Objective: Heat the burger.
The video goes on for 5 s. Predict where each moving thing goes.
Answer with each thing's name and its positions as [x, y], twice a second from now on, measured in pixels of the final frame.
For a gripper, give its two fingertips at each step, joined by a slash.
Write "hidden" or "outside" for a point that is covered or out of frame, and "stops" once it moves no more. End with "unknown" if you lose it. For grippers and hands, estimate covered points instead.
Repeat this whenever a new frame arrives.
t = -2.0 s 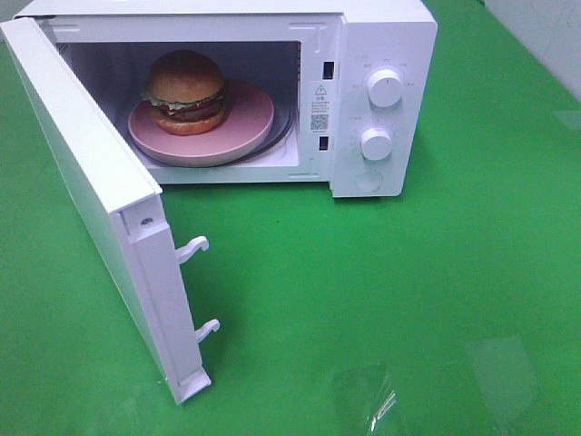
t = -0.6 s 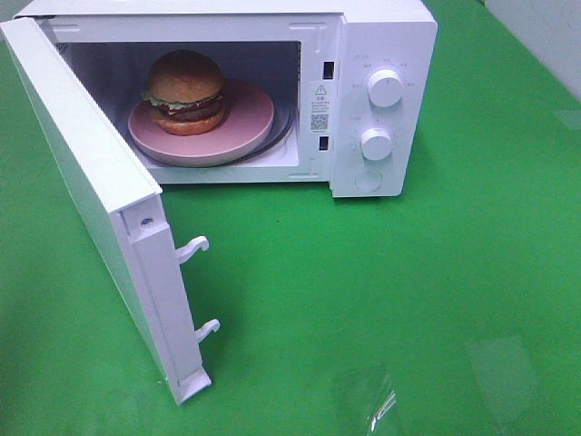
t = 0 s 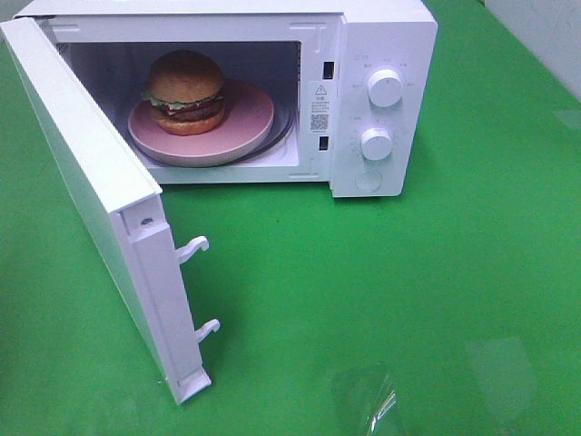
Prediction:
white microwave door: [103, 198] [103, 198] [103, 198] [124, 181] [177, 138] [187, 120] [187, 114] stops
left gripper: outside outside outside [68, 124]/[71, 132] [132, 107]/[136, 114] [198, 87]/[202, 94] [265, 83]/[269, 90] [275, 135]/[279, 142] [271, 200]/[274, 208] [268, 265]/[270, 273] [140, 264]/[137, 273]

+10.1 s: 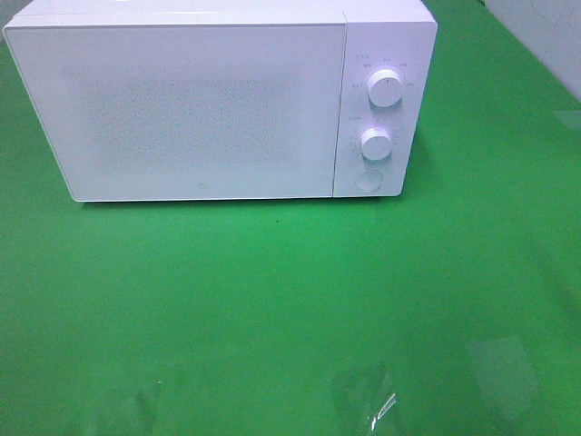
right gripper: outside [546, 94]/[579, 89] [489, 129]/[572, 128] [443, 141]/[522, 140] [396, 153]/[471, 151] [361, 156]/[433, 154] [346, 144]/[414, 143] [346, 143]/[411, 142] [346, 144]/[409, 143] [353, 144]/[400, 144] [360, 142]/[392, 146]

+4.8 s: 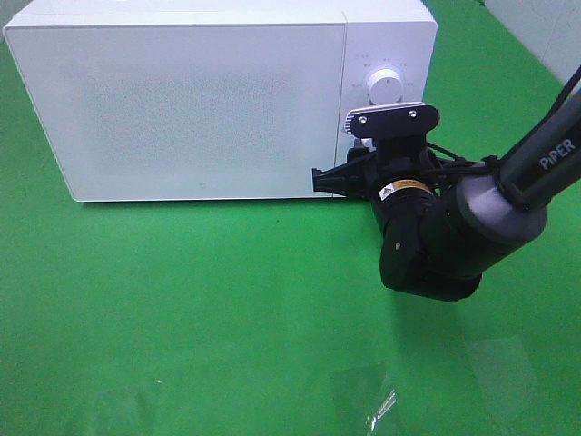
right gripper: [360, 144]/[393, 144] [360, 138]/[391, 151] [375, 130]/[377, 160] [377, 129]/[375, 160] [377, 129]/[375, 160] [381, 124]/[378, 173] [380, 121]/[377, 175] [384, 100]/[382, 162] [355, 106]/[360, 144] [341, 165]/[346, 165] [379, 245]/[383, 236]

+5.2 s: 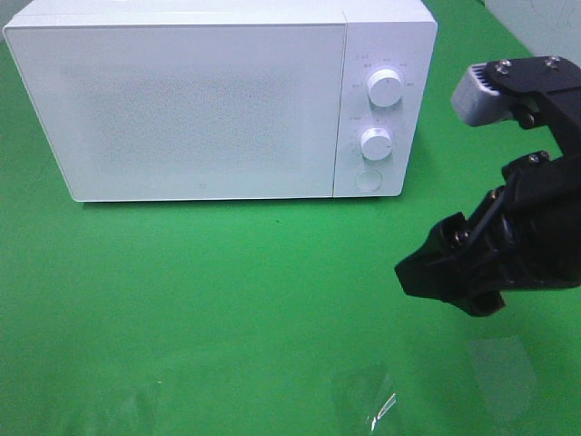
right gripper: [399, 277]/[402, 268] [499, 290]/[502, 281] outside outside outside outside outside outside outside [521, 83]/[579, 84] [418, 179]/[500, 179]

